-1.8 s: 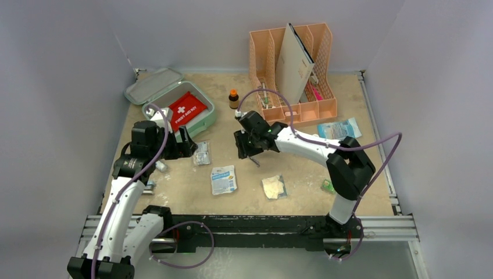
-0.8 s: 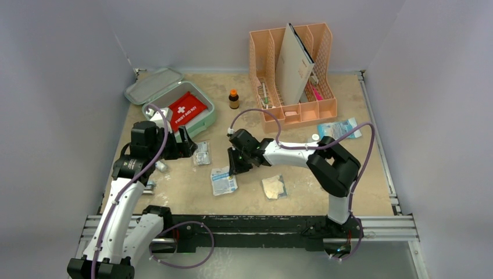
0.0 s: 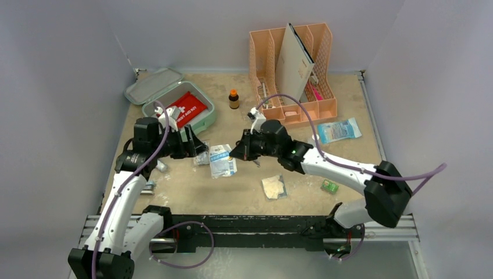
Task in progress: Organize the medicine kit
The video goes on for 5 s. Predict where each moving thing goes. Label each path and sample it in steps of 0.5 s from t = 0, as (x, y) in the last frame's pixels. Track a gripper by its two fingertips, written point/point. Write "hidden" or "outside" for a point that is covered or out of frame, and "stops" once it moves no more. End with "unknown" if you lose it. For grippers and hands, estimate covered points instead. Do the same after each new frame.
white and blue square gauze packet: (222, 161) (222, 147) (223, 148) (211, 127) (194, 105) (185, 107) stops
robot's left gripper: (193, 148)/(207, 147) (211, 138)/(216, 138) (215, 137)/(215, 137) (204, 115)/(205, 115) (196, 97)/(197, 97) (189, 99)/(189, 99) (191, 99)/(191, 99) (190, 97)/(191, 97) (183, 90)/(189, 95) (189, 101)/(196, 110) (189, 101)/(195, 111)
robot's right gripper: (230, 154)/(230, 154) (233, 141)/(233, 141) (235, 143)/(235, 143) (242, 146)/(253, 144) (251, 155)/(266, 149) (253, 156)/(270, 149) (253, 154)/(271, 147) (253, 154)/(271, 146) (252, 155)/(270, 148) (257, 154)/(275, 147) (259, 157)/(277, 150)

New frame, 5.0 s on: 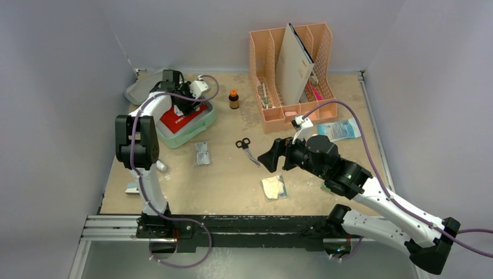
robot's left gripper: (189, 101)/(195, 111) (190, 101)/(195, 108) (191, 96)/(196, 104) (181, 91)/(190, 96) (168, 106)/(181, 107) (169, 106)/(183, 105) (174, 106)/(186, 105) (175, 101)/(187, 101) (177, 94)/(195, 95) (192, 122)/(209, 124) (205, 144)/(221, 148)
robot's right gripper: (259, 157)/(277, 150) (257, 156)/(276, 150) (257, 156)/(276, 150) (257, 155)/(275, 150) (258, 154)/(276, 149) (258, 154)/(277, 149) (257, 152)/(276, 148) (259, 153)/(278, 149) (262, 156)/(284, 151) (271, 174)/(291, 170) (274, 183)/(286, 181)

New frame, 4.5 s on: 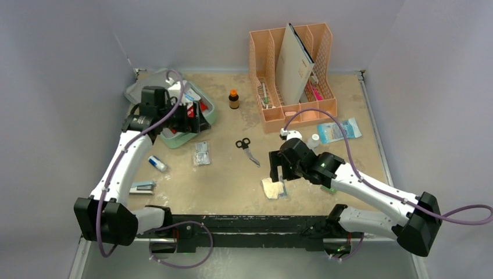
clear bag of cream gloves: (273, 187) (273, 187) (273, 187) (270, 185) (258, 177) (242, 165) (233, 153) (233, 147) (231, 145) (228, 141) (212, 122)
robot's left gripper: (193, 124)/(210, 126) (205, 144)/(221, 148) (200, 142)/(218, 147) (198, 141)/(216, 147) (200, 142)/(216, 145) (208, 145)/(220, 146) (217, 145)/(224, 145) (220, 144)/(225, 143) (224, 141)/(224, 140) (222, 135)/(223, 135) (209, 116)/(210, 116)
robot's right gripper: (271, 174)/(291, 170) (274, 184)/(286, 182) (276, 183)/(283, 182) (276, 182)/(276, 182) (263, 174)/(263, 174) (246, 159)/(246, 159) (239, 148)/(239, 148) (239, 142)/(239, 142) (238, 143)/(238, 143) (240, 148)/(249, 149) (250, 152)/(263, 151)

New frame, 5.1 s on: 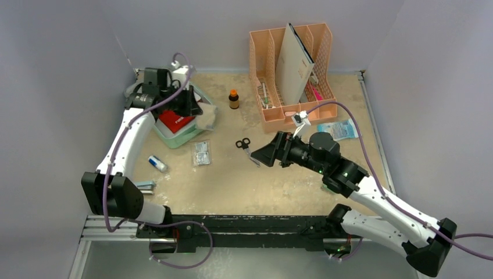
clear bag of cream gloves: (205, 116) (186, 110) (170, 106) (172, 112) (172, 115) stops
robot's left gripper: (202, 111)/(203, 111) (174, 98)/(175, 98) (165, 103)/(165, 103) (164, 111)/(165, 110) (162, 117)/(169, 111) (167, 102)/(179, 94) (199, 121)/(213, 120) (197, 139)/(211, 140) (194, 137)/(209, 139) stops
robot's right gripper: (252, 153)/(266, 152) (259, 155)/(274, 152) (261, 154)/(276, 152) (262, 152)/(278, 151) (262, 153)/(278, 151) (268, 157)/(289, 159) (302, 135)/(326, 141) (333, 124)/(346, 131) (343, 125)/(349, 136) (341, 125)/(345, 138) (340, 130)/(342, 136)

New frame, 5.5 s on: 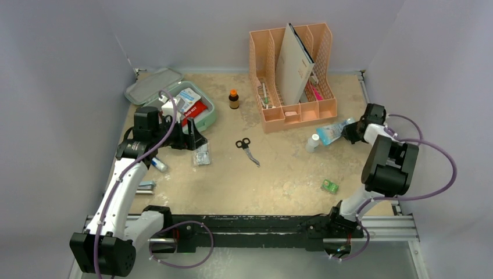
long light blue packet: (337, 131) (350, 121) (321, 117) (287, 119) (257, 129) (251, 129) (241, 121) (211, 108) (186, 106) (180, 106) (179, 107)
robot's left gripper: (190, 137)/(206, 140) (188, 138)/(205, 141) (189, 134)/(205, 136) (201, 116)/(212, 117) (228, 120)/(236, 121) (242, 128)/(247, 128) (242, 119)/(243, 119) (207, 104)/(207, 104) (176, 102)/(177, 103) (177, 101)/(178, 102) (169, 92)/(177, 97)
robot's right gripper: (343, 133)/(343, 133) (356, 122)/(356, 122) (347, 112)/(347, 112) (290, 122)/(290, 122) (262, 130)/(262, 130) (258, 128)/(258, 128) (255, 128)/(262, 132) (256, 132)/(271, 138) (256, 139)/(274, 144) (252, 138)/(269, 142) (250, 135)/(267, 139)

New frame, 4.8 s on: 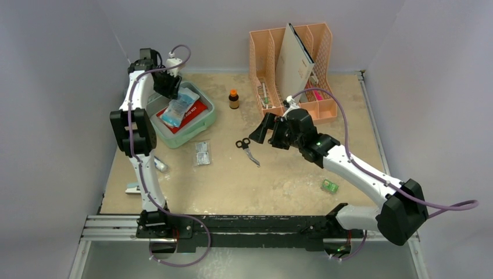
small white bottle: hidden hidden hidden (313, 143) (313, 143) (312, 143) (291, 146) (263, 148) (246, 150) (238, 150) (237, 150)
robot's left gripper: (171, 94)/(178, 98) (172, 97)/(181, 102) (177, 90)/(192, 96) (182, 105)/(198, 109) (188, 123)/(204, 126) (185, 124)/(202, 127) (185, 122)/(202, 126) (202, 128)/(214, 134) (222, 138)/(229, 145) (233, 140)/(237, 148) (242, 147)/(244, 152)
robot's right gripper: (250, 136)/(268, 140) (250, 135)/(268, 138) (278, 138)/(301, 140) (308, 132)/(326, 135) (310, 135)/(323, 137) (311, 135)/(318, 136) (301, 132)/(307, 133) (267, 141)/(272, 141) (250, 140)/(253, 140) (245, 139)/(248, 140) (244, 137)/(247, 138)

